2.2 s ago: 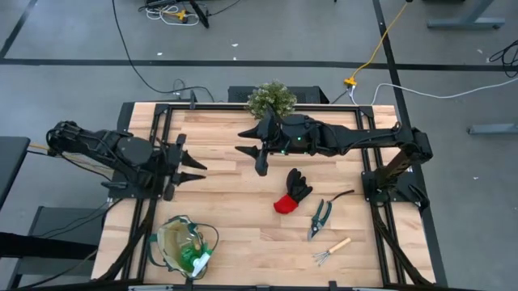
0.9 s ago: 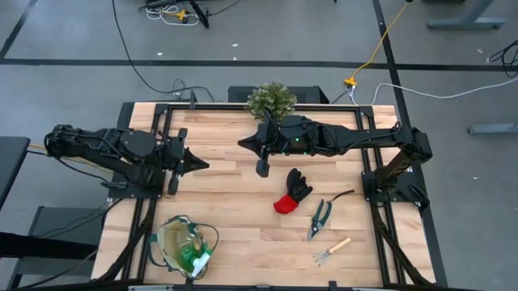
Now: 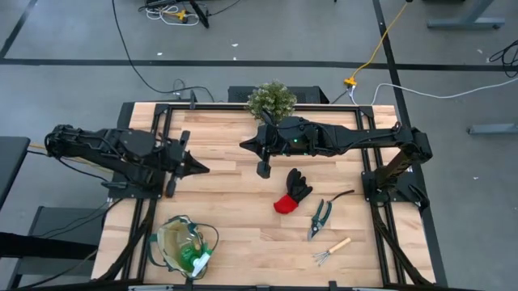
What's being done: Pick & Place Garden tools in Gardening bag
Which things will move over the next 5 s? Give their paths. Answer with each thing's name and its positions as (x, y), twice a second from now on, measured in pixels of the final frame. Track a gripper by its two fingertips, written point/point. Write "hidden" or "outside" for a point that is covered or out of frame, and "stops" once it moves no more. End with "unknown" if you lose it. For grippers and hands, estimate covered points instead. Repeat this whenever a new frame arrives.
robot's right gripper: (240, 146)/(240, 146) (240, 146)/(240, 146) (240, 147)/(240, 147) (240, 147)/(240, 147) (240, 148)/(240, 147) (240, 149)/(240, 148) (243, 151)/(243, 150) (249, 159)/(250, 152) (265, 181)/(264, 171) (291, 192)/(288, 183) (302, 200)/(298, 187)

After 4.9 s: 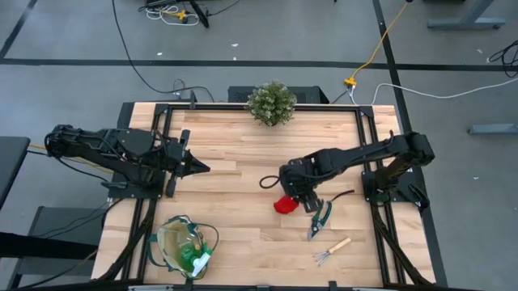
robot's right gripper: (299, 198)/(295, 186) (317, 213)/(311, 199) (334, 221)/(325, 211) (336, 219)/(327, 211) (336, 219)/(328, 211) (326, 217)/(319, 209) (324, 213)/(317, 205) stops

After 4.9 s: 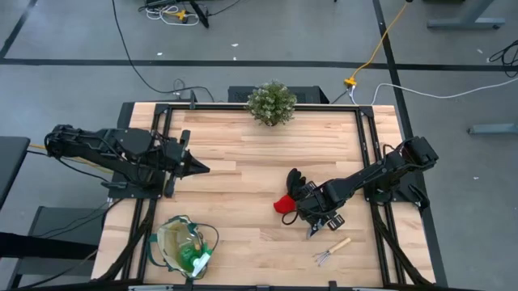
robot's left gripper: (210, 170)/(209, 171) (209, 169)/(209, 170) (201, 165)/(201, 166) stops

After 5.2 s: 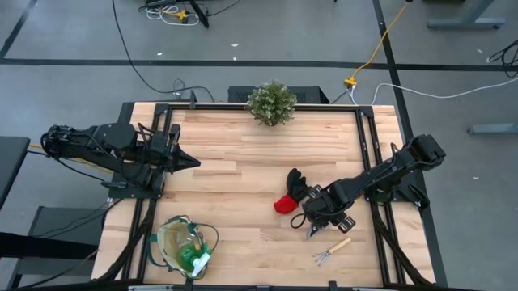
green-handled pruning shears: (318, 218) (318, 218) (319, 217) (320, 216) (316, 214) (308, 212) (294, 201) (269, 181) (255, 170) (257, 169) (261, 156)
robot's left gripper: (200, 164)/(200, 165) (200, 164)/(200, 165) (200, 164)/(200, 164) (201, 163)/(200, 164) (201, 162)/(201, 163) (201, 162)/(201, 163) (201, 161)/(201, 162) (201, 158)/(201, 159) (209, 151)/(209, 152) (216, 154)/(216, 155) (222, 142)/(223, 143)
robot's right gripper: (331, 219)/(323, 211) (331, 220)/(324, 212) (331, 218)/(326, 213) (328, 218)/(326, 216) (325, 217)/(323, 215) (318, 216)/(316, 213) (305, 206)/(303, 203) (282, 186)/(281, 182) (262, 178)/(262, 174) (265, 174)/(265, 171) (272, 152)/(271, 150)

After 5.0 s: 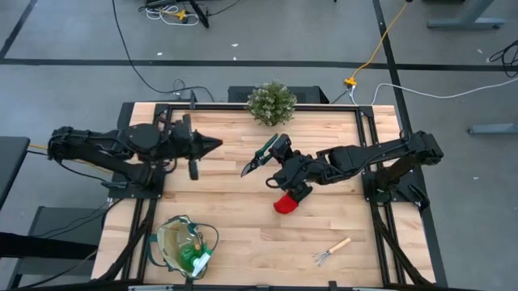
green-handled pruning shears: (261, 156) (261, 155) (262, 156) (262, 158) (262, 159) (262, 160) (261, 160) (261, 160) (260, 159) (258, 156) (252, 150)
robot's left gripper: (222, 142)/(223, 143) (236, 133)/(239, 142) (251, 134)/(255, 141) (260, 139)/(264, 145) (264, 143)/(268, 149) (267, 147)/(270, 152) (267, 150)/(269, 153) (267, 151)/(269, 153) (266, 151)/(268, 154) (264, 145)/(266, 148) (257, 140)/(259, 142)

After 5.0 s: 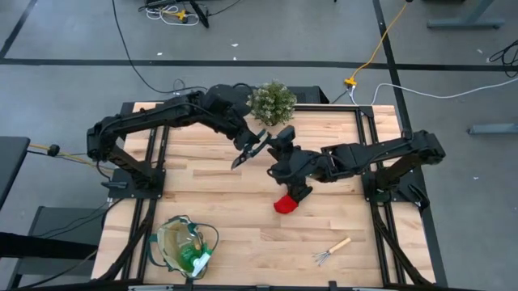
green-handled pruning shears: (252, 150) (239, 149) (225, 162) (206, 194) (185, 231) (185, 240) (185, 249) (184, 252) stops
robot's left gripper: (257, 140)/(259, 142) (244, 137)/(245, 140) (227, 152)/(226, 158) (213, 189)/(211, 195) (197, 231)/(193, 237) (185, 248)/(181, 253) (188, 248)/(184, 253) (189, 246)/(185, 251) (190, 245)/(184, 251) (196, 234)/(188, 246) (206, 218)/(201, 229)
robot's right gripper: (268, 149)/(266, 141) (267, 142)/(270, 132) (264, 145)/(266, 141) (262, 149)/(262, 149) (260, 157)/(260, 157) stops

